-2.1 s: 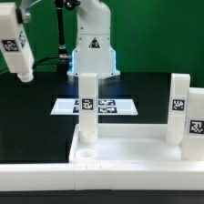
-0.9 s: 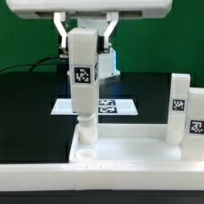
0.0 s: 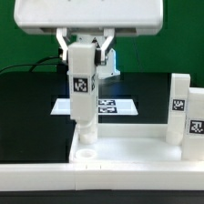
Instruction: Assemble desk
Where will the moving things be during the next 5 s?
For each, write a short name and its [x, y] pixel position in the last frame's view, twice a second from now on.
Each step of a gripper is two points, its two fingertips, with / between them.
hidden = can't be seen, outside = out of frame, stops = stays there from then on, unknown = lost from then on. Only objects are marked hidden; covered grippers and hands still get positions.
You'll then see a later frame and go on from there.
white table leg: [83, 86] [83, 105] [87, 113] [89, 115] [89, 117] [90, 118] [90, 118] [90, 118] [90, 118] [89, 118] [87, 118]
gripper: [75, 61]/[95, 61] [75, 84]/[95, 86] [81, 91]/[101, 93] [80, 97]/[100, 99] [78, 97]/[102, 99] [68, 96]/[112, 100] [61, 90]/[106, 93] [55, 75]/[102, 74] [70, 87]/[118, 86] [65, 96]/[110, 96] [77, 96]/[97, 98]

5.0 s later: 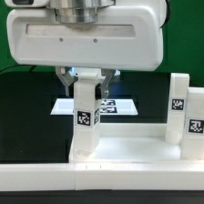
white table leg: [87, 118] [87, 118] [88, 121] [87, 121] [87, 121] [87, 121] [83, 121] stops
gripper: [77, 96]/[97, 98] [79, 96]/[93, 101] [85, 99]/[87, 105] [81, 99]/[95, 109] [72, 99]/[105, 105] [64, 103]/[107, 102] [77, 103]/[94, 104] [81, 103]/[89, 107] [89, 104]/[86, 110] [84, 101]/[105, 109] [70, 104]/[107, 106]

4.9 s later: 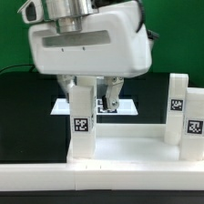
white table leg: [83, 122] [83, 122] [84, 122] [85, 123] [85, 123] [85, 123] [86, 123] [87, 123] [89, 124] [87, 123] [86, 123]
gripper: [77, 103]/[108, 108] [65, 105]/[105, 106] [76, 105]/[92, 107] [79, 104]/[78, 109] [81, 102]/[90, 110] [76, 104]/[105, 109] [71, 109]/[105, 110] [75, 109]/[91, 112] [80, 106]/[82, 112] [83, 105]/[76, 112] [85, 104]/[74, 114]

